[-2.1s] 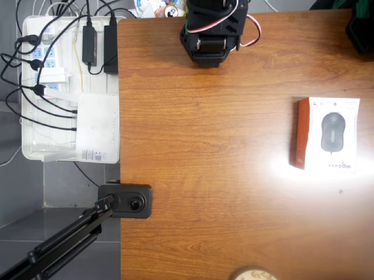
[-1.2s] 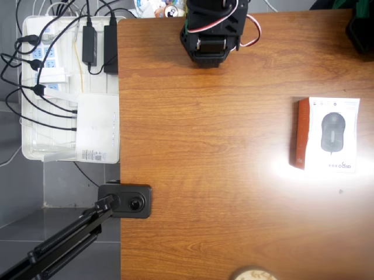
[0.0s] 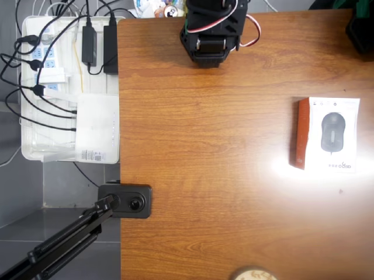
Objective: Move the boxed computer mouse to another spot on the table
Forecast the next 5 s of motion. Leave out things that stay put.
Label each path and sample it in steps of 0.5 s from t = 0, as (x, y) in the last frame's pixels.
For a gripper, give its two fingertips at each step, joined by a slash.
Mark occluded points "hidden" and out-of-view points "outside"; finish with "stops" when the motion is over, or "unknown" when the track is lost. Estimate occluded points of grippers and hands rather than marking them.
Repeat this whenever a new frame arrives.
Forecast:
white and orange mouse box: (327, 135) (327, 135) (327, 135) (327, 135) (327, 135) (327, 135) (327, 135) (327, 135) (327, 135) (327, 135) (323, 160)
black robot gripper: outside outside outside outside outside outside outside outside (302, 125)/(361, 128) (290, 113)/(351, 119) (291, 136)/(349, 145)

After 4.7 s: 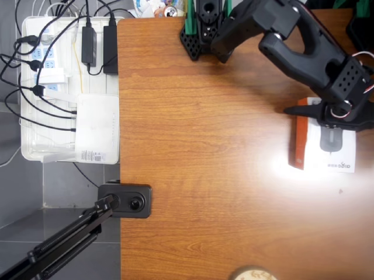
white and orange mouse box: (326, 135) (322, 177) (225, 248) (166, 210) (169, 152) (170, 144) (171, 137) (171, 130) (172, 139) stops
black robot gripper: (284, 111)/(348, 118) (296, 153)/(349, 163) (234, 220)/(261, 258) (185, 170)/(201, 223) (182, 129)/(190, 169) (182, 124)/(190, 162) (182, 118)/(189, 154) (182, 113)/(189, 147) (188, 116)/(192, 159) (199, 144)/(207, 165) (211, 173)/(222, 171)

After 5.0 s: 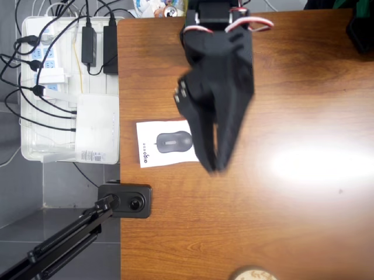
black robot gripper: (211, 173)/(222, 171) (225, 10)/(236, 14) outside outside outside outside outside outside outside outside outside

